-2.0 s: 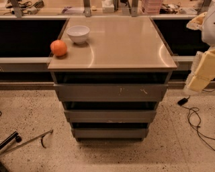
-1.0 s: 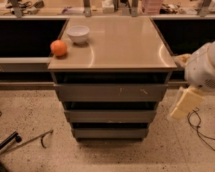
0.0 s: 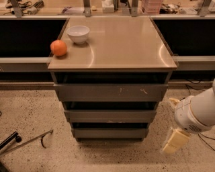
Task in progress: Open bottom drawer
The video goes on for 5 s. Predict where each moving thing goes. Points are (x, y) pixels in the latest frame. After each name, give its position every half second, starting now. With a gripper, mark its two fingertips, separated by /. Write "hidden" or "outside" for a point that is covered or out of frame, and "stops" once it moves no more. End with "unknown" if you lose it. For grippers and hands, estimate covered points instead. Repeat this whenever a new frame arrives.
robot gripper: (170, 99)/(164, 153) (158, 112)/(153, 162) (145, 125)/(142, 170) (138, 127)/(134, 170) (130, 130)/(127, 170) (128, 132)/(124, 169) (126, 134)/(120, 169) (127, 131)/(121, 164) (128, 129)/(121, 159) (126, 129)/(120, 157) (123, 130)/(119, 156)

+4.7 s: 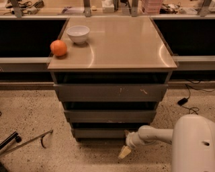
robot gripper: (125, 131)/(120, 158) (122, 129)/(118, 155) (121, 128)/(118, 154) (121, 127)/(118, 153) (122, 126)/(118, 152) (122, 127)/(117, 153) (121, 128)/(117, 155) (121, 128)/(116, 155) (120, 127)/(115, 155) stops

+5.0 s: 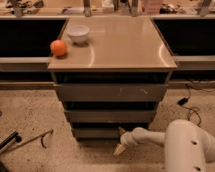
grey drawer: (110, 132) (110, 132) (110, 132) (110, 132) (110, 134) (110, 141) (110, 143) (110, 144) (110, 146) (110, 149) (110, 149)
robot gripper: (119, 127)/(115, 155) (121, 125)/(116, 151) (122, 124)/(116, 150) (123, 124)/(116, 150) (124, 127)/(116, 153) (122, 136)/(115, 161) (121, 140)/(115, 165) (121, 143)/(114, 168) (121, 152)/(114, 171) (120, 159)/(114, 171) (120, 162)/(114, 171)

